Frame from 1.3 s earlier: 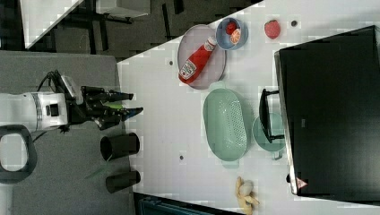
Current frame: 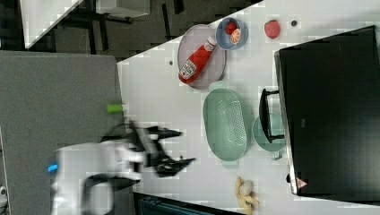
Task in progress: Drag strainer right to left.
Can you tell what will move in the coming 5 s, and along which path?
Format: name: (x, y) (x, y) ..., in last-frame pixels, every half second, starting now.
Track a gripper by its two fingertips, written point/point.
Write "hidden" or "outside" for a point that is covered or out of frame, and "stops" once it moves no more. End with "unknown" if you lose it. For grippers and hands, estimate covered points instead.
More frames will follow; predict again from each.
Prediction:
green oval strainer: (226, 125) (226, 125) (226, 124) (224, 123) (223, 122) (210, 124) (200, 129) (190, 132) (179, 132) (168, 132) (162, 132)
black robot gripper: (183, 134)/(196, 159) (208, 118)/(216, 143) (219, 112)/(225, 136) (219, 112)/(225, 136) (219, 113)/(224, 135) (206, 117)/(210, 138) (196, 123)/(200, 143) (187, 125)/(190, 146) (176, 124)/(179, 144) (166, 123)/(168, 143) (162, 126)/(163, 145)

